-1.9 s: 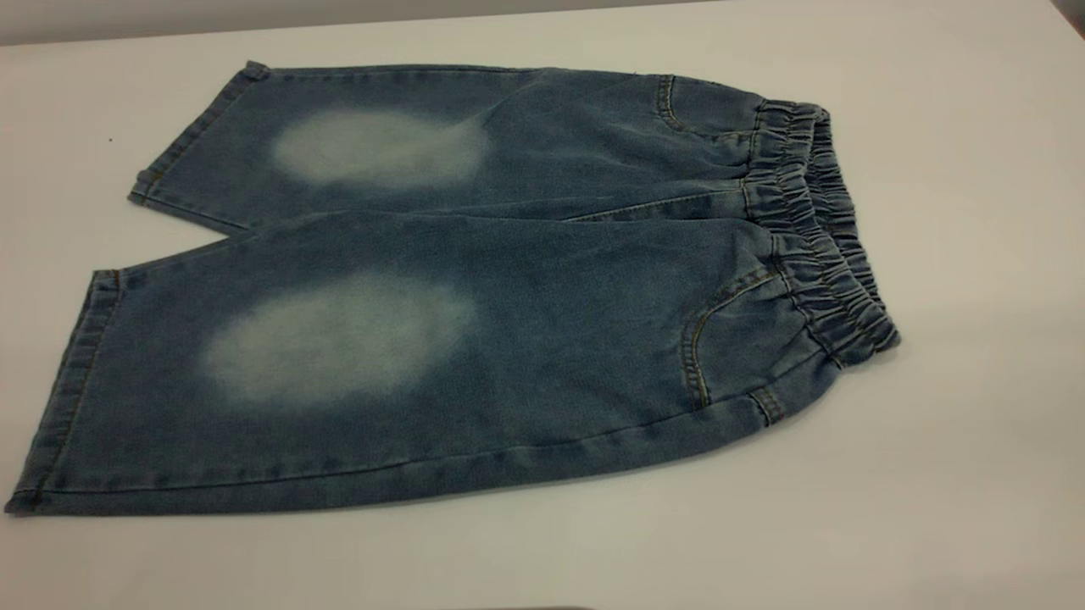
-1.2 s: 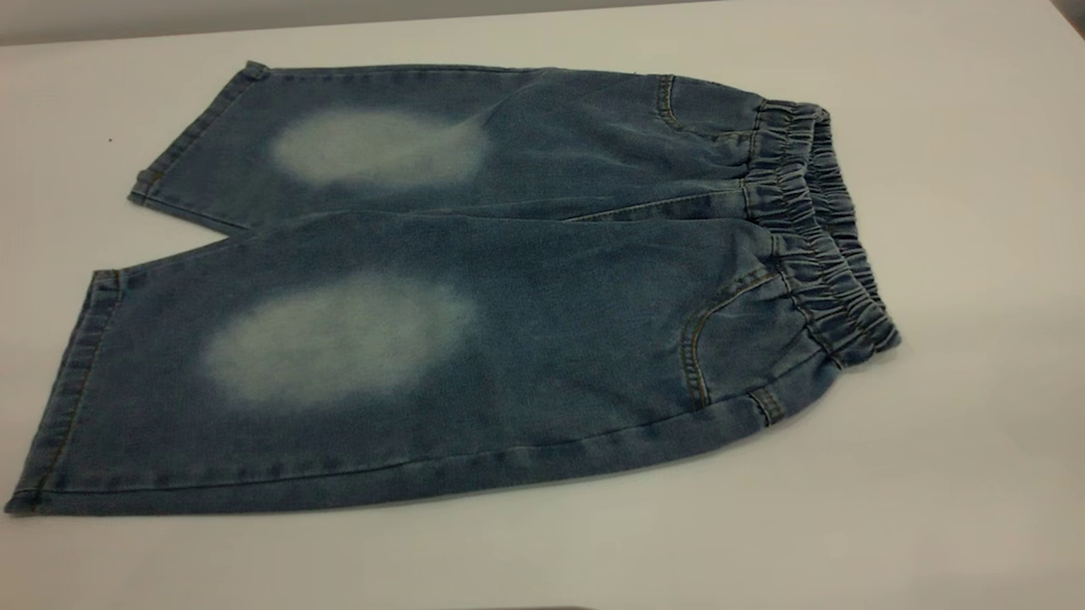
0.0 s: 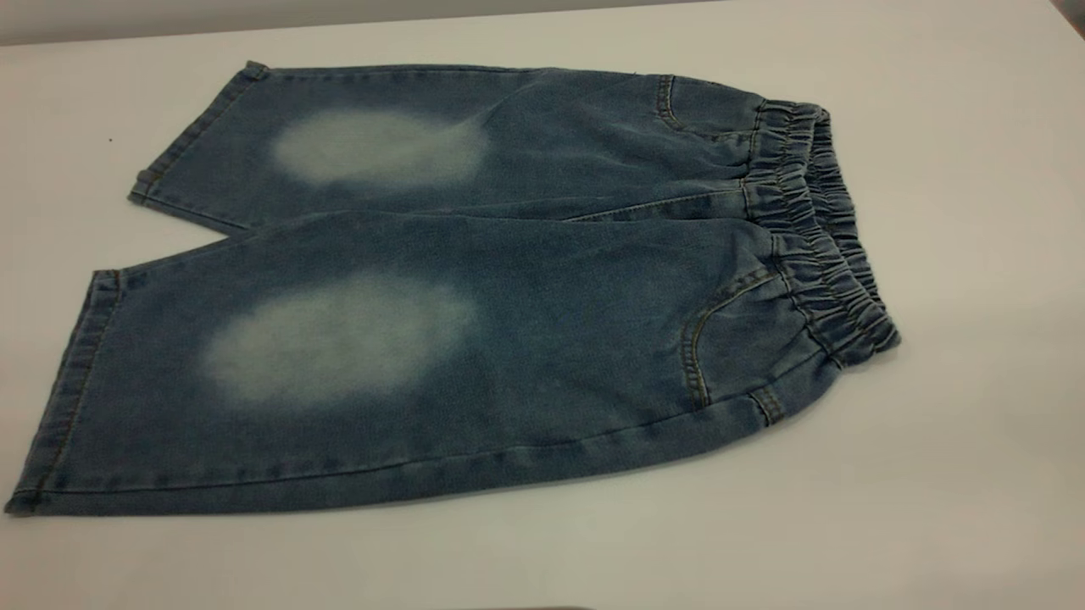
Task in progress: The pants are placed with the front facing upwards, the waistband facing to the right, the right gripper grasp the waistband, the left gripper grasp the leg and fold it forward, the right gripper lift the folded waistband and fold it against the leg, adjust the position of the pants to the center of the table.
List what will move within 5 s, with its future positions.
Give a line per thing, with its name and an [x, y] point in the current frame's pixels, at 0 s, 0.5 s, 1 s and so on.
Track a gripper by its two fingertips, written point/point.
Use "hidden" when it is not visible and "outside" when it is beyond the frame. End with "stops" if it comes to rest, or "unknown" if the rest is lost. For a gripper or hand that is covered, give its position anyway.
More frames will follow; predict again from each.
left gripper: outside outside outside [144, 134]/[129, 171] [256, 178]/[236, 213] [259, 146]/[241, 181] [259, 146]/[241, 181] [259, 148]/[240, 183] [250, 203]/[230, 235] [239, 263]/[217, 291] [112, 424]/[81, 449]
right gripper: outside outside [1022, 234]/[1036, 274] [868, 196]/[971, 252] [839, 254]/[922, 334] [826, 297]/[905, 374] [800, 276]/[863, 358] [792, 262]/[852, 342] [809, 293]/[847, 342] [826, 322]/[841, 342] [824, 319]/[840, 340]

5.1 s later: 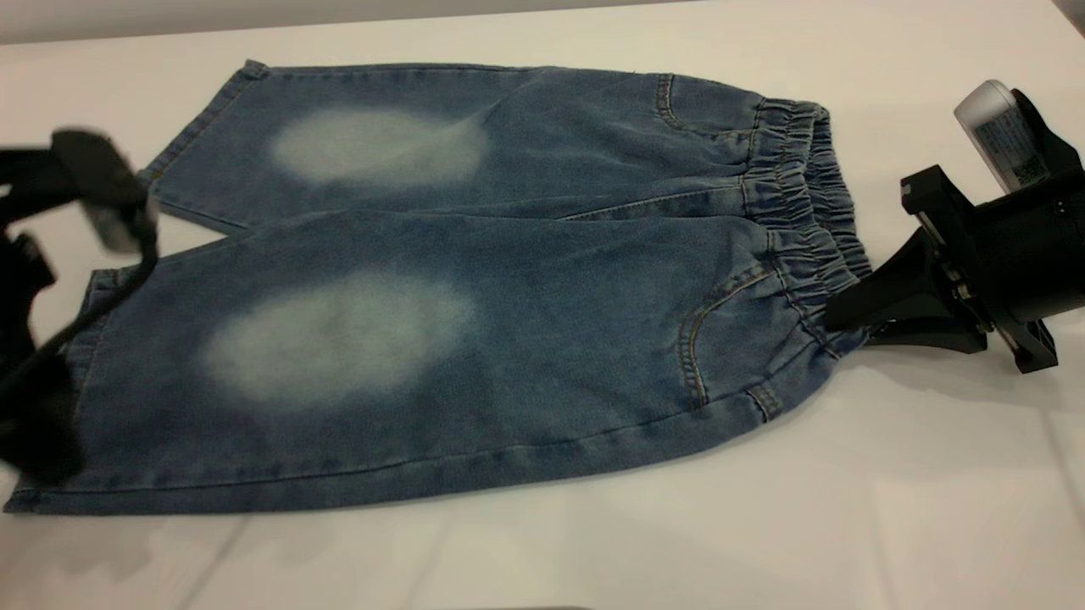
blue denim pants: [453, 288] [453, 288] [453, 288] [453, 288] [453, 288] [461, 279] [476, 261] [492, 243] [515, 224] [545, 202] [569, 187]
left gripper: [80, 463]/[46, 486] [93, 486]/[54, 508] [116, 507]/[81, 527] [108, 506]/[72, 526] [91, 511]/[54, 529] outside outside outside outside outside [287, 48]/[270, 63]
right gripper: [824, 319]/[839, 339] [824, 317]/[839, 337] [824, 317]/[839, 337] [824, 317]/[839, 337] [823, 319]/[839, 340] [838, 319]/[855, 341] [869, 316]/[886, 341] [900, 313]/[916, 342] [908, 271]/[924, 299] [891, 188]/[906, 210] [877, 121]/[893, 146]

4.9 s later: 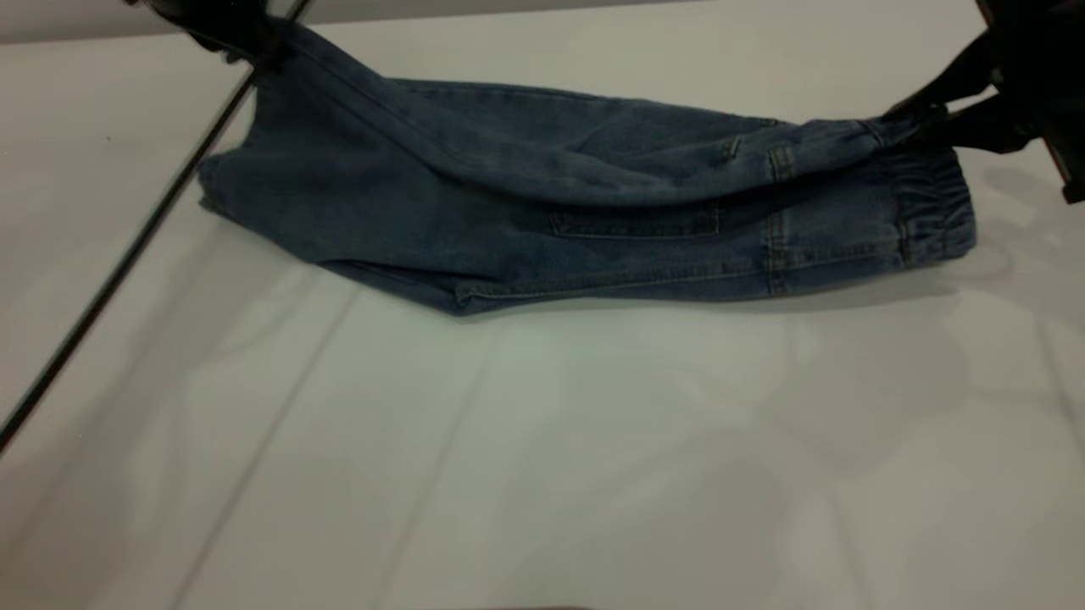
blue denim pants: [568, 186] [575, 188] [581, 190] [585, 191] [585, 191] [585, 191] [586, 191] [595, 188] [615, 181] [628, 180] [596, 194]
left gripper: [288, 44]/[276, 61] [284, 59]/[251, 68] [279, 74]/[225, 74] [271, 84]/[204, 76] [264, 85]/[197, 73] [271, 87]/[204, 73] [341, 100]/[287, 101] [492, 156]/[455, 175] [648, 247]/[608, 258] [668, 177]/[626, 196] outside
right gripper: [878, 124]/[892, 142] [872, 113]/[898, 158] [865, 102]/[905, 174] [842, 114]/[899, 207] [846, 175]/[927, 265] [871, 218]/[961, 297] [867, 203]/[921, 262] [887, 208]/[910, 234] outside outside outside

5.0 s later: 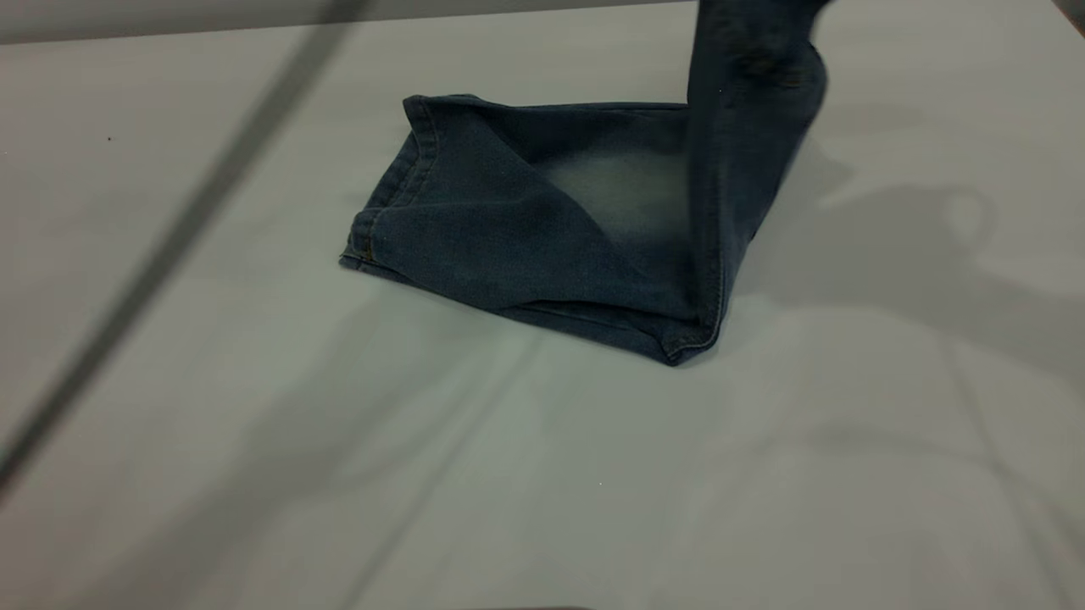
blue denim pants: [598, 193] [566, 198] [556, 206] [536, 207] [522, 205] [516, 209] [491, 240] [505, 249] stops
left gripper: outside outside outside outside outside [510, 213]/[459, 227] [470, 257]/[395, 244] [444, 132]/[385, 130] outside outside outside
right gripper: outside [553, 34]/[571, 47] [466, 78]/[552, 80] [571, 60]/[672, 67] [746, 10]/[836, 33] [775, 0]/[858, 19] [773, 0]/[856, 20] outside outside outside outside

